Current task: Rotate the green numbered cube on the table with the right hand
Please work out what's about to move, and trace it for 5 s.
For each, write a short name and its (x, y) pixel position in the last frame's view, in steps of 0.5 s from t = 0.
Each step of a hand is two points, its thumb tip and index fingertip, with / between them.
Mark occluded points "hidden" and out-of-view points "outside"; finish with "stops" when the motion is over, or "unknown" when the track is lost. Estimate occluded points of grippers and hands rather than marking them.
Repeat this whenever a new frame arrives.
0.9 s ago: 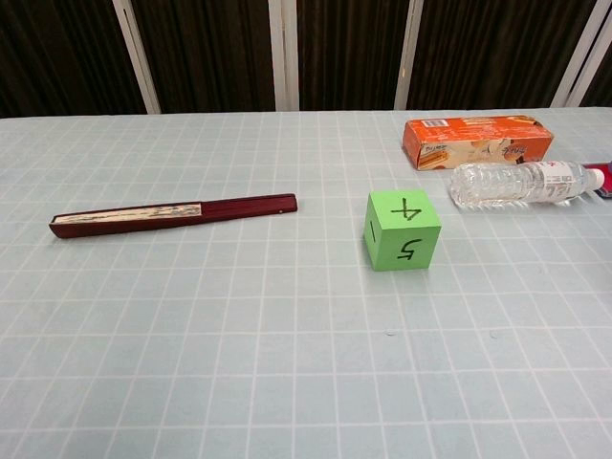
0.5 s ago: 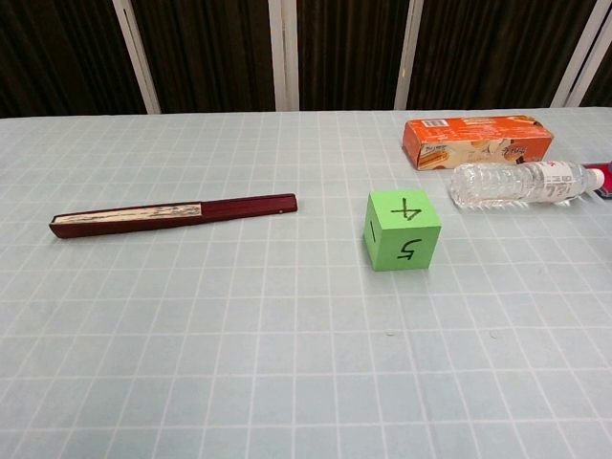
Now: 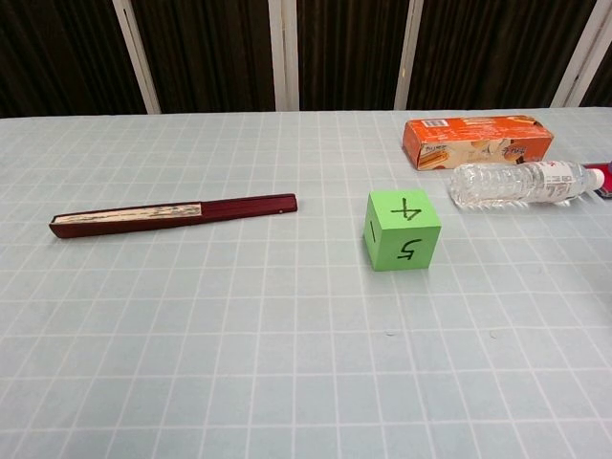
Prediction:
green numbered cube: (401, 229) (401, 229) (401, 229) (401, 229) (401, 229) (401, 230) (406, 231) (409, 238) (409, 243) (411, 246) (412, 252)
five-fingered robot hand: outside outside (482, 196)/(444, 163) (431, 161)/(398, 173) (433, 166)/(406, 184) (435, 175)/(409, 193) (447, 179)/(420, 196) (465, 193)/(435, 207) (474, 201)/(440, 215) (487, 208)/(451, 223) (496, 220)/(456, 238)

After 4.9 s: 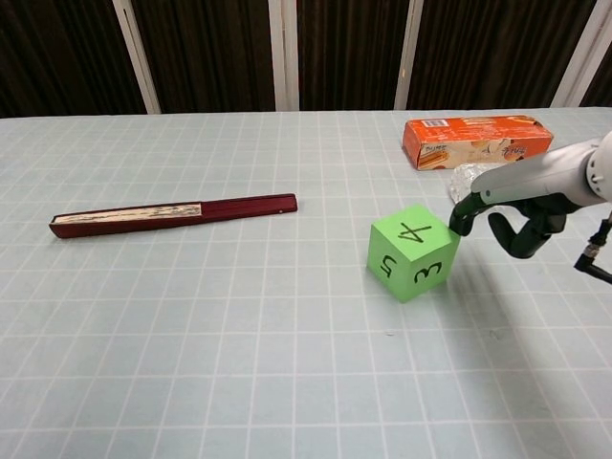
green numbered cube: (412, 251) (413, 257) (412, 264) (401, 271) (384, 272) (361, 262) (346, 253) (338, 245) (338, 242) (340, 238) (341, 237)
five-fingered robot hand: (494, 217)/(455, 233) (501, 233)/(457, 254) (503, 257)/(456, 280) (475, 284)/(427, 308) (435, 301)/(388, 326) (385, 295)/(342, 320) (347, 279)/(308, 305) (322, 262)/(283, 286) (303, 253)/(263, 277) (315, 240)/(274, 262) (404, 194)/(359, 213)

